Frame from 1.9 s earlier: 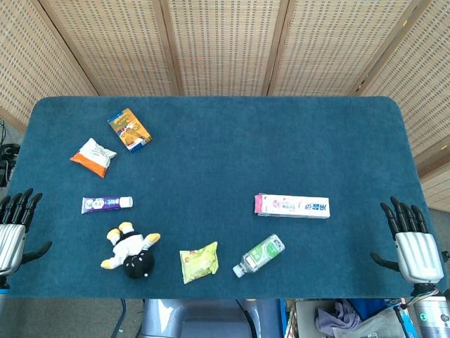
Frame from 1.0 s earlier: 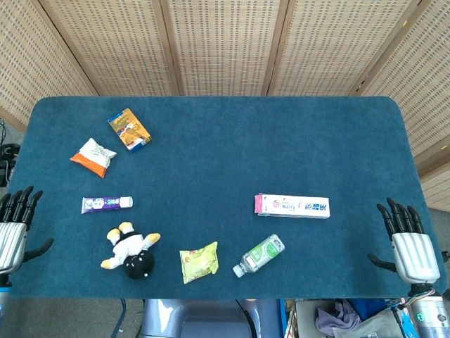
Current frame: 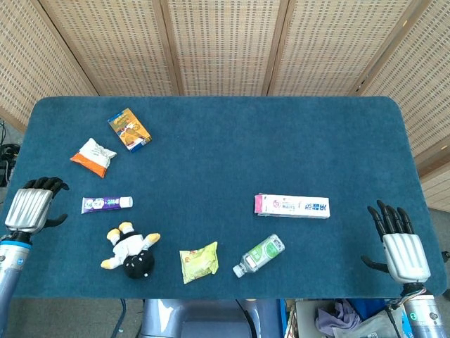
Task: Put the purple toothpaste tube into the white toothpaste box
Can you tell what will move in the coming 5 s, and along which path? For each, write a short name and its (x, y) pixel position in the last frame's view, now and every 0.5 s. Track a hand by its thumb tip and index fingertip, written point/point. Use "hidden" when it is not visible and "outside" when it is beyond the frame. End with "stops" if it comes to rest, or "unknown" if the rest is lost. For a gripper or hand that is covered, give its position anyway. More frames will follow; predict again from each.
purple toothpaste tube: (107, 204) (107, 204) (107, 204) (107, 205) (109, 207) (110, 196) (103, 188) (105, 188) (105, 189) stops
left robot hand: (66, 215)/(68, 189) (67, 213)/(70, 189) (80, 213)/(85, 189) (92, 214)/(97, 192) (100, 212)/(102, 199) (103, 201)/(104, 189) (96, 193)/(95, 181) (98, 194)/(96, 182) (98, 195)/(96, 183) (99, 196)/(98, 184) (101, 198)/(99, 186)
right robot hand: (362, 257)/(368, 207) (361, 258)/(368, 208) (362, 257)/(368, 208) (362, 258)/(368, 208) (360, 258)/(367, 208) (359, 258)/(365, 208) (340, 249)/(341, 200) (298, 233)/(291, 186) (282, 226)/(272, 181) (289, 220)/(285, 184) (289, 221)/(290, 194)

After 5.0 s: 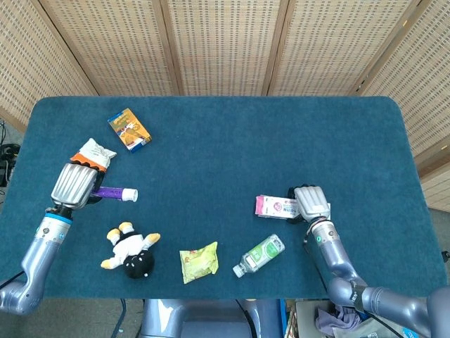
purple toothpaste tube: (108, 192) (117, 196) (126, 206) (132, 203) (136, 202) (139, 202) (148, 200) (152, 201) (157, 202) (162, 205) (169, 208)
white and pink toothpaste box: (293, 208) (282, 208) (259, 211) (249, 211) (239, 209) (229, 203) (224, 204) (221, 206) (219, 208) (217, 210) (214, 212)
left robot hand: (101, 198)/(99, 186) (109, 202)/(108, 190) (115, 210)/(119, 197) (119, 209)/(124, 196) (123, 209)/(129, 196) (126, 209)/(132, 196) (136, 207)/(141, 193) (139, 208)/(145, 195) (144, 209)/(149, 196) (148, 212)/(154, 199) (155, 214)/(161, 202)
right robot hand: (289, 221)/(290, 194) (278, 221)/(278, 194) (257, 224)/(255, 195) (247, 225)/(244, 196) (237, 223)/(235, 193) (227, 217)/(227, 188) (221, 219)/(221, 188) (218, 220)/(218, 190) (216, 222)/(217, 193) (214, 224)/(215, 195) (211, 226)/(212, 197)

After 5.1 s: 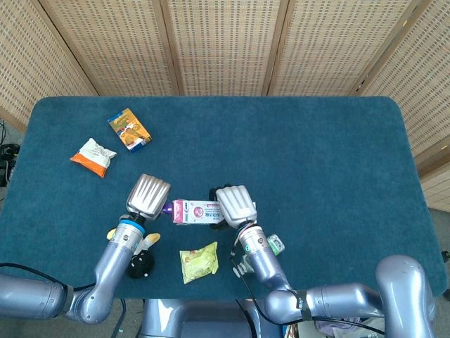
white and pink toothpaste box: (214, 212) (210, 213) (209, 211) (210, 208) (210, 205) (210, 202) (219, 198) (245, 189) (274, 183) (298, 188) (319, 196)
left robot hand: (156, 215)/(162, 202) (161, 213)/(168, 201) (165, 211)/(176, 186) (169, 208)/(181, 163) (169, 207)/(185, 152) (167, 206)/(194, 154) (164, 206)/(197, 152) (150, 196)/(174, 149) (139, 198)/(157, 153) (133, 208)/(150, 163) (130, 210)/(147, 167)
right robot hand: (211, 227)/(211, 197) (206, 226)/(207, 197) (202, 223)/(205, 196) (200, 220)/(205, 193) (201, 218)/(206, 190) (202, 215)/(208, 187) (207, 210)/(216, 182) (233, 200)/(240, 173) (266, 196)/(269, 168) (295, 203)/(291, 171) (314, 209)/(311, 177)

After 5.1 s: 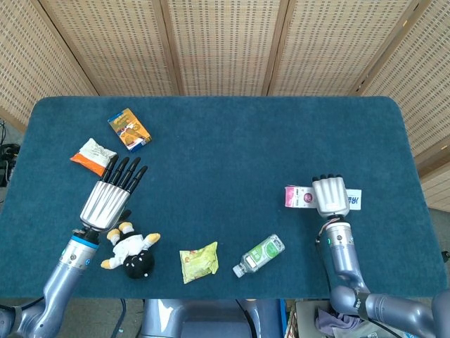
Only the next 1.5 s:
white and pink toothpaste box: (323, 198) (326, 206) (321, 209) (321, 209)
left robot hand: (130, 211)/(146, 167) (129, 211)/(146, 168) (128, 211)/(143, 168) (118, 224)/(129, 176)
right robot hand: (318, 211)/(314, 179) (320, 217)/(317, 187) (315, 220)/(311, 182) (307, 216)/(304, 171)

